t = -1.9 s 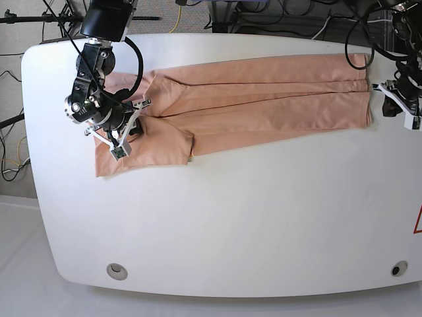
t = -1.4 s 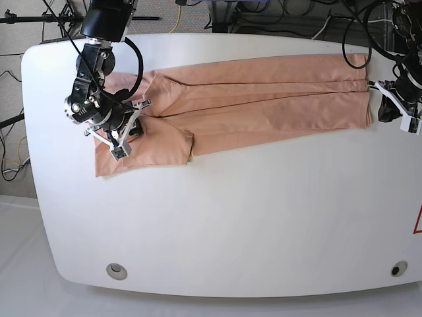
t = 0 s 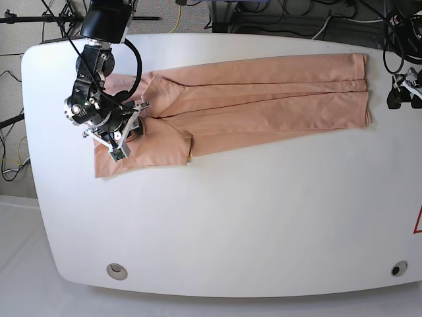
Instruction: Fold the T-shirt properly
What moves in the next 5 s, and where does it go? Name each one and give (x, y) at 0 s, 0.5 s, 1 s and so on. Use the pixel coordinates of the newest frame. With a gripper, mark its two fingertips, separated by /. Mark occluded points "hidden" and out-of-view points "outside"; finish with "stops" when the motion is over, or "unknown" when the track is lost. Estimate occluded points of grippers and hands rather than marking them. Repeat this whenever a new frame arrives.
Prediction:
peach T-shirt: (223, 109) (223, 109) (223, 109) (223, 109) (223, 109) (223, 109) (223, 109) (223, 108) (219, 112) (213, 114) (208, 115)
robot's left gripper: (412, 109)/(392, 109) (398, 104)/(380, 106) (379, 117)/(366, 117) (379, 112)/(362, 111) (366, 109)/(353, 107) (363, 109)/(355, 108) (362, 113)/(349, 111) (357, 108)/(356, 108) (348, 125)/(347, 125) (341, 131)/(339, 130) (312, 127)/(310, 126)

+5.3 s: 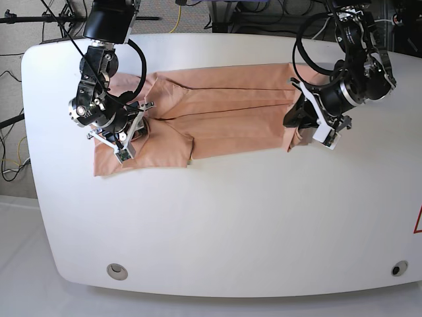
peach T-shirt: (204, 115) (199, 115) (195, 115) (192, 115) (190, 116) stops
robot's left gripper: (288, 127)/(286, 126) (266, 125)/(265, 124) (250, 125)/(248, 125) (236, 127)/(235, 126) (227, 128)/(226, 127) (224, 125)/(222, 124) (226, 132)/(210, 119) (221, 135)/(200, 117) (214, 129)/(196, 106) (235, 130)/(229, 123) (225, 123)/(215, 109)

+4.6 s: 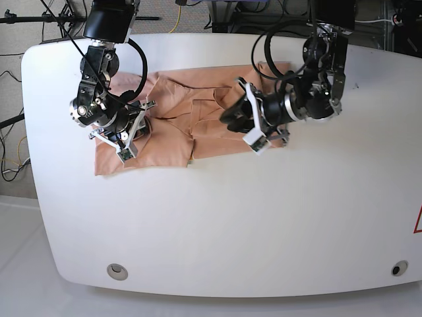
robot's left gripper: (226, 126)/(219, 118) (224, 121)/(219, 113) (239, 115)/(239, 114) (241, 117)/(241, 116) (225, 113)/(225, 112) (200, 104)/(200, 104) (213, 107)/(213, 106) (216, 109)/(216, 109) (259, 142)/(259, 141) (245, 140)/(245, 139) (246, 139)/(246, 138)

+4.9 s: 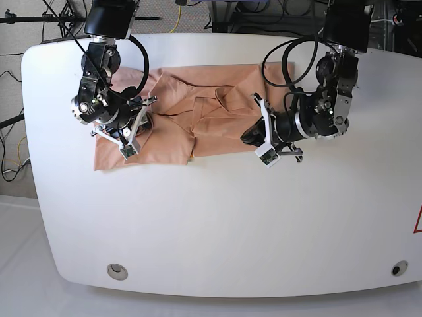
peach T-shirt: (189, 113) (189, 113) (189, 112) (187, 104) (187, 104) (190, 103) (194, 102) stops
robot's left gripper: (245, 141)/(245, 140) (238, 135)/(237, 135) (229, 116)/(228, 116) (216, 101)/(215, 100) (211, 131)/(211, 130) (218, 131)/(218, 130) (240, 137)/(239, 136) (262, 144)/(261, 143) (255, 112)/(254, 111) (260, 98)/(259, 97) (250, 95)/(242, 82)

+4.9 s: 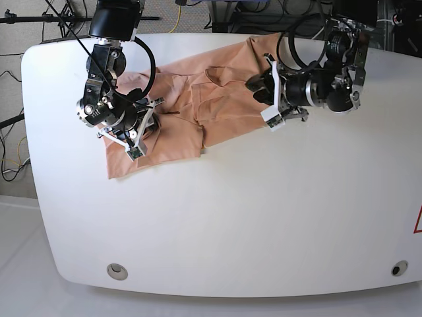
robot's left gripper: (254, 96)/(248, 87) (241, 90)/(233, 76) (240, 85)/(237, 81) (238, 82)/(237, 81) (218, 80)/(218, 80) (196, 72)/(195, 71) (191, 76)/(190, 75) (188, 88)/(185, 75) (194, 91)/(190, 75) (219, 73)/(216, 66) (222, 65)/(222, 64)

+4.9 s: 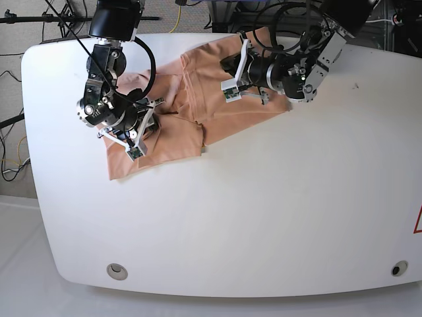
peach T-shirt: (195, 98) (194, 100) (192, 106) (189, 116) (186, 122) (187, 122) (187, 123) (191, 125) (196, 127) (200, 129) (200, 129)
robot's left gripper: (222, 65)/(222, 65) (223, 69)/(223, 69) (223, 71)/(223, 71) (230, 92)/(230, 92) (236, 102)/(236, 102) (238, 102)/(238, 102) (247, 103)/(247, 103) (261, 115)/(261, 115) (262, 118)/(262, 118) (254, 121)/(254, 121) (261, 146)/(261, 146)
robot's right gripper: (154, 126)/(144, 131) (154, 126)/(144, 131) (154, 127)/(144, 131) (153, 126)/(143, 131) (153, 129)/(143, 133) (140, 132)/(131, 135) (130, 139)/(120, 142) (126, 149)/(115, 153) (120, 142)/(96, 147) (104, 134)/(81, 135) (112, 130)/(95, 125)

